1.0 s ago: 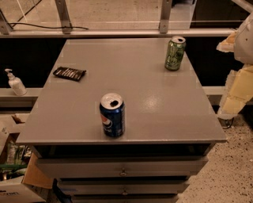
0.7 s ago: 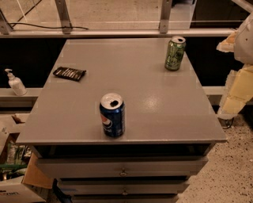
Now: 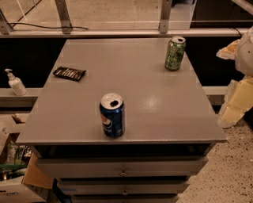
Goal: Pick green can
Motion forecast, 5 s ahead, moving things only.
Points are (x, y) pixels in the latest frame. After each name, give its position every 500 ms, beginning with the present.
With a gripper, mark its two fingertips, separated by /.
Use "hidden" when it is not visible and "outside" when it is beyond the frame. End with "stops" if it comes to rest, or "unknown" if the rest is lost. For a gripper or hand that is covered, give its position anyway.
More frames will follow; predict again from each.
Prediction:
green soda can: (175, 54) (175, 54) (175, 54) (175, 54) (175, 54) (175, 54) (175, 54) (175, 54) (176, 52) (175, 49) (171, 44)
robot gripper: (223, 124)/(218, 54) (208, 107)/(206, 61) (193, 90)/(195, 67) (183, 79)/(187, 71) (182, 79)/(185, 70) (175, 74)/(179, 64) (171, 69)/(175, 58) (168, 65)/(172, 54) (168, 58)/(171, 52) (168, 55)/(171, 49) (164, 51)/(167, 45)

